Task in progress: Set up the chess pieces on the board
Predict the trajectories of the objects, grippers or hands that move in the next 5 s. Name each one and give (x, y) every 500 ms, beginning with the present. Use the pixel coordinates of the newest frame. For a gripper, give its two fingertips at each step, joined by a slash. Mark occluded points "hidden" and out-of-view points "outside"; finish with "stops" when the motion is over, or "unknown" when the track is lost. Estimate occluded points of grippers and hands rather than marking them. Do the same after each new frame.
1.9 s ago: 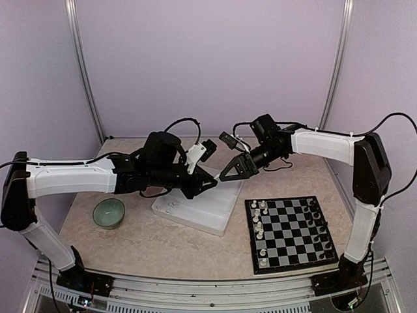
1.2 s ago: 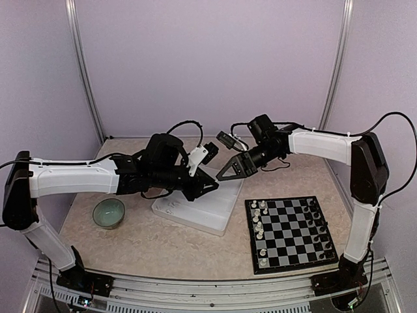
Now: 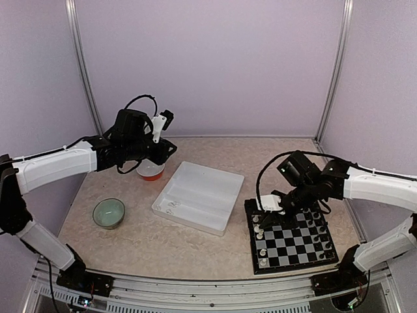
white chess bishop: (258, 228) (260, 235) (260, 238) (261, 241) stops
white chess pawn: (171, 204) (171, 204) (171, 204) (171, 204) (171, 204) (171, 204) (171, 204) (171, 204) (171, 205) (172, 205) (175, 184)
robot's left gripper: (168, 145)/(176, 149) (169, 146)/(176, 150) (169, 146)/(177, 150) (169, 146)/(177, 150) (169, 146)/(177, 150) (172, 162)/(180, 165) (163, 197)/(170, 199) (165, 201)/(171, 203) (169, 203)/(174, 204) (170, 204)/(173, 205) (170, 183)/(173, 183)
robot's right gripper: (261, 226)/(260, 224) (262, 234)/(262, 232) (262, 239)/(261, 238) (262, 241)/(262, 239) (263, 244)/(261, 240) (252, 228)/(249, 221) (247, 206)/(246, 200) (245, 205)/(244, 199) (242, 207)/(241, 200) (236, 206)/(236, 201) (224, 190)/(225, 184)

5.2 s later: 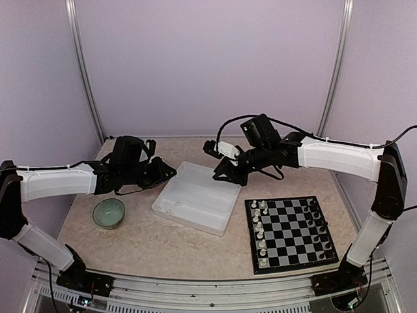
white chess pawn: (177, 173) hidden hidden hidden hidden (234, 170) (270, 204) (271, 218) (267, 218) stops
robot's left gripper: (172, 174)/(175, 172) (183, 159)/(184, 157) (183, 161)/(185, 159) (181, 159)/(182, 157) (181, 160)/(184, 154) (166, 118)/(173, 114) (152, 140)/(160, 139) (154, 140)/(162, 139) stops
robot's right gripper: (214, 179)/(216, 173) (187, 169)/(190, 161) (185, 165)/(187, 161) (182, 163)/(185, 159) (184, 161)/(185, 160) (244, 155)/(245, 154) (281, 209)/(280, 208) (274, 221)/(274, 219) (272, 220)/(271, 219) stops

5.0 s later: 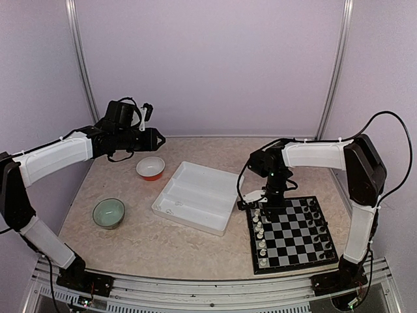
white chess pawn: (179, 204) (179, 204) (179, 204) (179, 204) (179, 204) (184, 199) (193, 190) (202, 181) (211, 174) (215, 179) (215, 179)
robot's left gripper: (157, 141)/(164, 140) (157, 141)/(165, 141) (157, 142)/(165, 142) (170, 167)/(179, 171) (169, 195)/(176, 200) (175, 202)/(181, 207) (176, 203)/(178, 204) (187, 186)/(188, 187) (208, 173)/(209, 174) (211, 177)/(213, 178) (211, 177)/(213, 178)
robot's right gripper: (269, 220)/(269, 218) (268, 219)/(268, 216) (270, 220)/(269, 215) (281, 165)/(284, 152) (279, 165)/(286, 152) (275, 169)/(280, 156) (271, 173)/(275, 160) (237, 168)/(241, 160) (212, 174)/(214, 171) stops

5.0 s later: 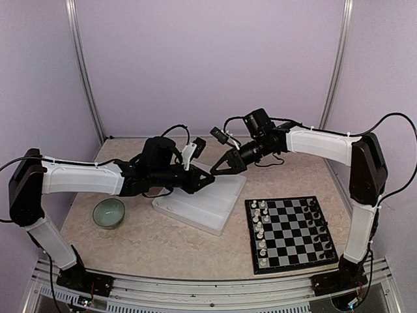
white chess pawn: (215, 179) (213, 179) (212, 178) (212, 178) (214, 178) (223, 195) (228, 206) hidden hidden hidden hidden
robot's left gripper: (211, 177)/(213, 178) (210, 178)/(212, 179) (209, 176)/(211, 177) (209, 176)/(211, 177) (209, 175)/(211, 176) (210, 175)/(214, 176) (213, 184)/(218, 186) (222, 202)/(228, 204) (224, 202)/(229, 204) (226, 202)/(228, 204) (219, 202)/(223, 205)
robot's right gripper: (211, 174)/(212, 172) (212, 175)/(213, 174) (212, 177)/(214, 176) (212, 177)/(213, 176) (213, 176)/(214, 176) (219, 170)/(220, 170) (238, 170)/(239, 168) (253, 171)/(255, 169) stops

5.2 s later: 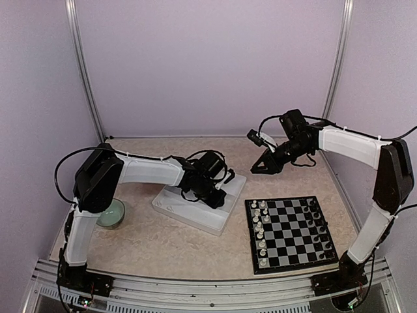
white chess pawn: hidden hidden hidden (231, 171) (232, 172) (233, 172) (244, 174) (264, 194) (273, 218) (271, 226) (269, 227)
robot's left gripper: (218, 202)/(222, 205) (216, 202)/(218, 203) (216, 178)/(218, 180) (226, 169)/(229, 171) (228, 170)/(230, 172) (228, 170)/(231, 173) (220, 163)/(226, 168) (202, 157)/(209, 161) (193, 156)/(200, 160) stops
robot's right gripper: (253, 171)/(255, 168) (252, 169)/(254, 166) (242, 159)/(244, 157) (234, 169)/(236, 169) (231, 169)/(231, 170) (231, 169)/(231, 169) (238, 169)/(238, 169) (270, 189)/(270, 188) (278, 217)/(278, 216) (272, 224)/(272, 224) (270, 227)/(270, 225)

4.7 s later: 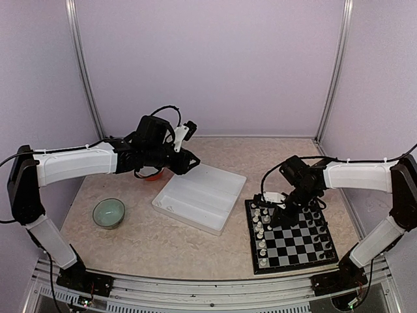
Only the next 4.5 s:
robot's left gripper: (192, 158)/(199, 162) (192, 159)/(199, 162) (189, 164)/(196, 168) (164, 192)/(173, 194) (160, 198)/(169, 200) (156, 202)/(166, 204) (159, 202)/(166, 203) (161, 199)/(163, 199) (189, 177)/(190, 177) (259, 197)/(260, 198)
robot's right gripper: (272, 226)/(272, 225) (269, 227)/(269, 223) (267, 220)/(268, 212) (267, 200)/(269, 192) (264, 201)/(265, 192) (263, 202)/(265, 194) (263, 203)/(264, 195) (263, 205)/(264, 197) (274, 194)/(277, 188) (298, 180)/(304, 175)

